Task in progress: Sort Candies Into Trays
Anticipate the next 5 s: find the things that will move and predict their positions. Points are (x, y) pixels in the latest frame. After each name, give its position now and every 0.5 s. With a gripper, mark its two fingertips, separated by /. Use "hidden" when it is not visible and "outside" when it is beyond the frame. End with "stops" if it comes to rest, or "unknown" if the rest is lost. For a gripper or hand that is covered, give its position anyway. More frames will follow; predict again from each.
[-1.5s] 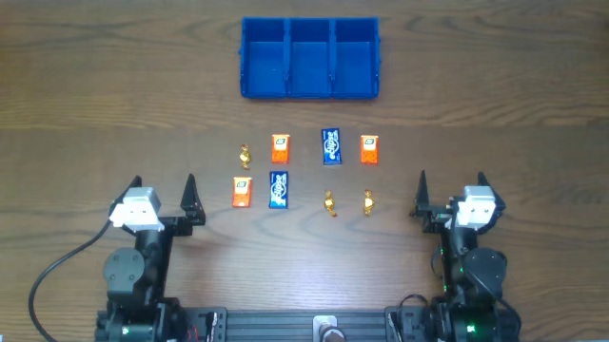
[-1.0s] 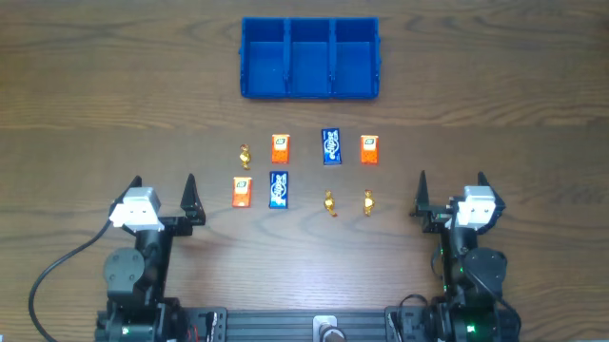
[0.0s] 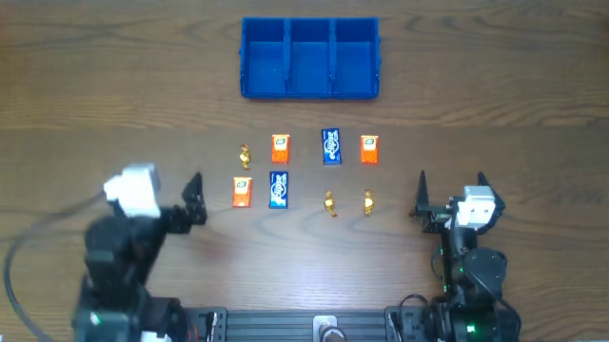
orange Tic Tac box: (242, 192) (242, 192) (242, 192) hidden (264, 51) (265, 72) (265, 72) (265, 72) (265, 72) (265, 72) hidden
orange Tic Tac box: (280, 149) (280, 149) (280, 149) (280, 149) (280, 149) (280, 149) hidden hidden hidden (265, 72) hidden
left gripper: (147, 171)/(199, 172) (189, 182)/(226, 182) (231, 193)/(253, 193) (236, 144)/(255, 144) (254, 54)/(273, 54) (272, 78)/(304, 78) (270, 131)/(296, 131) (264, 117)/(286, 117) (254, 57)/(274, 57) (258, 61)/(283, 61) (287, 61)/(316, 61)

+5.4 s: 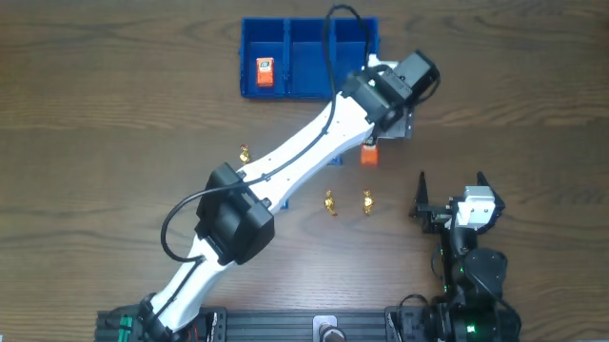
orange Tic Tac box: (369, 149) (369, 149) hidden (259, 49) (264, 68) (262, 77) stops
left gripper: (369, 142)/(396, 142) (361, 152)/(379, 154) (358, 127)/(376, 129) (250, 52)/(269, 51) (254, 65)/(275, 65) (224, 52)/(261, 52) (110, 29)/(184, 28) (108, 150)/(168, 146) (142, 174)/(195, 174) stops

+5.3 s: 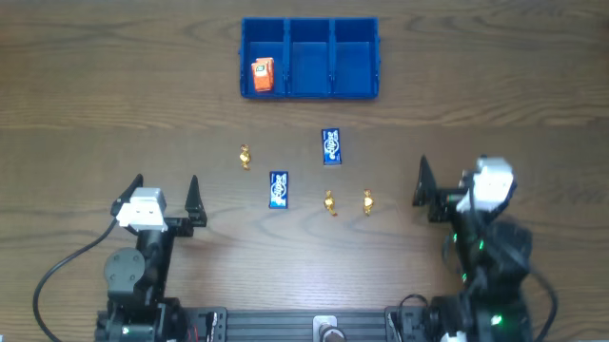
blue Eclipse gum pack: (279, 190) (279, 190) (279, 190) (279, 190) (280, 184) hidden hidden hidden (308, 72) stops
right gripper: (423, 156)/(483, 156) (367, 168)/(415, 168) (311, 181)/(346, 181) (266, 191)/(290, 191) (270, 185)/(290, 185) (288, 108)/(308, 108) (299, 66)/(319, 66) (300, 64)/(324, 64) (305, 75)/(333, 75) (319, 144)/(347, 144) (321, 150)/(343, 150)

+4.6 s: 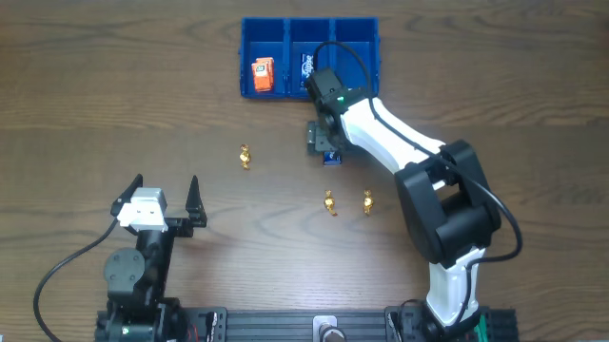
blue Eclipse gum pack: (331, 146) (331, 146) hidden hidden hidden (307, 71) stops
right gripper: (319, 147)/(346, 147) (322, 150)/(342, 150) (310, 62)/(330, 62) (303, 59)/(323, 59) (300, 55)/(325, 55) (275, 89)/(302, 88) (234, 154)/(260, 150) (231, 163)/(254, 158) (236, 160)/(250, 158) (242, 157)/(251, 156) (326, 78)/(335, 78)

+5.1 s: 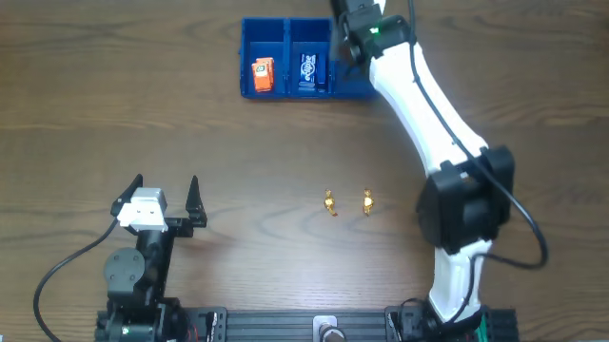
gold-wrapped candy: (329, 203) (329, 203) (329, 203) hidden hidden hidden hidden hidden (358, 84) stops
right gripper: (346, 59)/(356, 59) (344, 66)/(355, 66) (325, 170)/(349, 170) (321, 197)/(343, 197) (323, 202)/(338, 202) (340, 157)/(350, 157) (357, 80)/(368, 80) (357, 87)/(373, 87) (363, 175)/(386, 176) (360, 203)/(378, 204) (362, 202)/(374, 203)

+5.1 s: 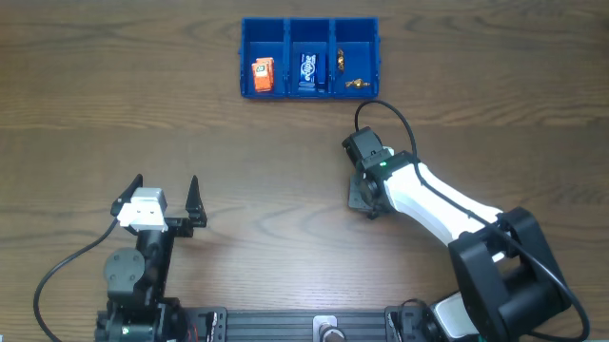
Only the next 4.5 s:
right gripper: (363, 201)/(373, 202) (367, 108)/(377, 109) (351, 57)/(364, 57) (392, 70)/(433, 70) (438, 115)/(503, 115) (428, 146)/(488, 147) (420, 171)/(477, 172) stops

